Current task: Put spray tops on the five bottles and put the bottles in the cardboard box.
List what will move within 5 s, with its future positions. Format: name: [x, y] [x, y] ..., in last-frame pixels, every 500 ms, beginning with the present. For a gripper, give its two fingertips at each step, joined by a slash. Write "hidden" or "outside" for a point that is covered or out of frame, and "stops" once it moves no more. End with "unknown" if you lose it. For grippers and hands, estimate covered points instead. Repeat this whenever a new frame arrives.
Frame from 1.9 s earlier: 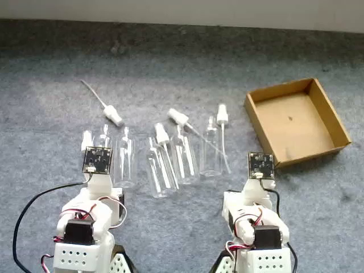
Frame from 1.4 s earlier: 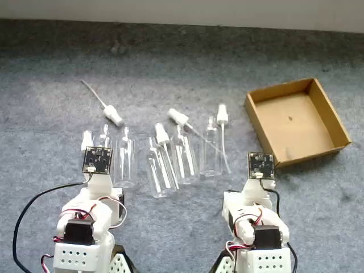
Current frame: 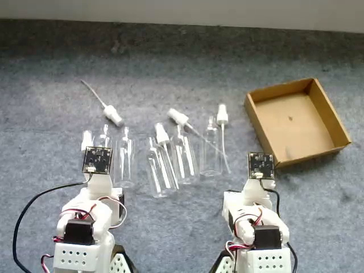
right gripper: [246, 184]/[251, 184] [246, 184]/[251, 184] [246, 184]/[251, 184] [246, 184]/[251, 184] [246, 184]/[251, 184] [247, 174]/[253, 174] [254, 158]/[261, 157] [265, 155]/[274, 154] [250, 152]/[267, 150] [219, 141]/[240, 138] [203, 141]/[226, 138]

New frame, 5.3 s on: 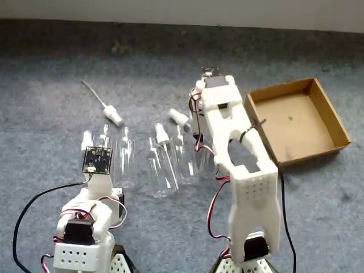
clear plastic bottle: [210, 150] [206, 154] [216, 149] [223, 146] [224, 154] [224, 162] [224, 167] [227, 170] [228, 170] stops
left gripper: [99, 182]/[105, 182] [99, 182]/[105, 182] [99, 182]/[105, 182] [99, 182]/[105, 182] [99, 182]/[105, 182] [99, 182]/[105, 182] [90, 178]/[96, 178] [66, 168]/[71, 169] [54, 158]/[60, 159] [68, 145]/[74, 148] [91, 126]/[103, 132]
right gripper: [199, 146]/[223, 143] [195, 148]/[218, 146] [204, 137]/[230, 134] [211, 131]/[239, 127] [210, 146]/[237, 140] [209, 160]/[236, 153] [209, 162]/[237, 157] [212, 161]/[240, 158] [213, 162]/[241, 159] [216, 160]/[243, 159] [216, 160]/[244, 159]

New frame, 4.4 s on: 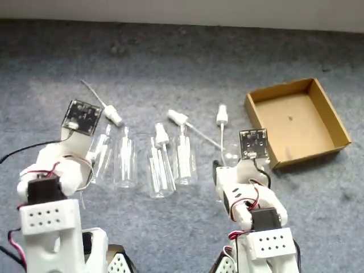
white spray top with tube: [107, 109] [107, 109] [107, 109] [107, 110] [107, 110] hidden hidden [70, 84] [58, 89] [72, 127] [79, 150]
left gripper: [64, 149]/[69, 151] [86, 129]/[97, 135] [100, 117]/[117, 124] [100, 116]/[126, 120] [100, 118]/[126, 120] [98, 108]/[114, 109] [85, 97]/[95, 100] [58, 89]/[67, 95] [43, 96]/[50, 104] [51, 129]/[57, 138] [54, 155]/[59, 165]

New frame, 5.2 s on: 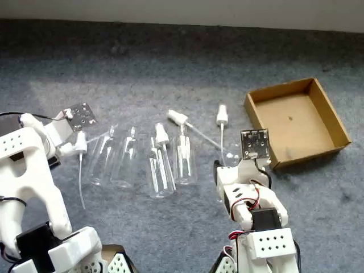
clear plastic bottle: [230, 169] [230, 169] [230, 169] [230, 169] [230, 169] [230, 167] [230, 166] [231, 162] [232, 158] stops
white spray top with tube: [76, 145] [71, 140] [72, 140] [71, 141] [69, 141] stops
left gripper: [52, 152]/[57, 163] [47, 148]/[52, 158] [49, 148]/[55, 158] [49, 149]/[55, 158] [47, 149]/[53, 158] [45, 148]/[52, 158] [45, 150]/[63, 154] [47, 153]/[80, 143] [46, 155]/[93, 121] [39, 150]/[91, 113] [41, 158]/[90, 123]
right gripper: [217, 160]/[244, 159] [217, 160]/[244, 159] [217, 160]/[244, 159] [217, 160]/[244, 159] [217, 160]/[244, 159] [216, 158]/[243, 156] [216, 156]/[242, 154] [217, 150]/[243, 148] [218, 146]/[244, 143] stops

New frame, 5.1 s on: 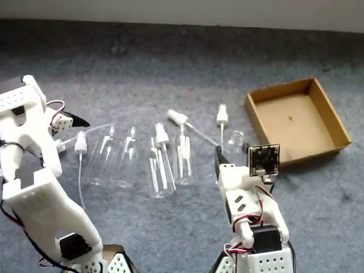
white spray top with tube: [68, 141] [66, 141] [65, 140] [57, 139] [54, 138] [57, 137] [59, 143] [60, 149] [58, 149] [54, 149] [53, 149]
left gripper: [42, 160]/[90, 125] [35, 161]/[80, 127] [35, 160]/[73, 133] [35, 154]/[59, 136] [38, 147]/[54, 137] [43, 142]/[60, 136] [44, 142]/[73, 138] [45, 148]/[73, 144] [45, 151]/[64, 148] [45, 150]/[60, 149] [45, 151]/[75, 140]

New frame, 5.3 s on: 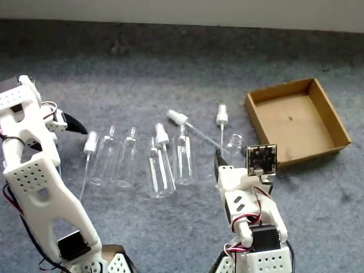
clear plastic bottle: [231, 160] [231, 160] [231, 160] [231, 160] [232, 160] [230, 155] [226, 149] [220, 144] [216, 141] stops
white spray top with tube: [53, 149] [53, 148] [54, 147] [55, 140] [61, 121] [97, 97] [144, 89] [170, 81] [191, 78] [193, 90] [198, 80]
left gripper: [45, 151]/[88, 134] [42, 151]/[85, 130] [42, 147]/[68, 136] [45, 137]/[62, 134] [55, 116]/[71, 115] [94, 88]/[110, 89] [140, 78]/[160, 81] [163, 69]/[186, 73] [183, 65]/[208, 72] [188, 78]/[212, 89] [191, 65]/[219, 73]
right gripper: [218, 149]/[243, 147] [218, 149]/[243, 147] [218, 149]/[243, 147] [218, 149]/[243, 147] [218, 148]/[244, 146] [215, 142]/[242, 139] [209, 135]/[237, 130] [202, 130]/[233, 125] [197, 127]/[228, 120] [197, 129]/[224, 116] [196, 132]/[224, 118]

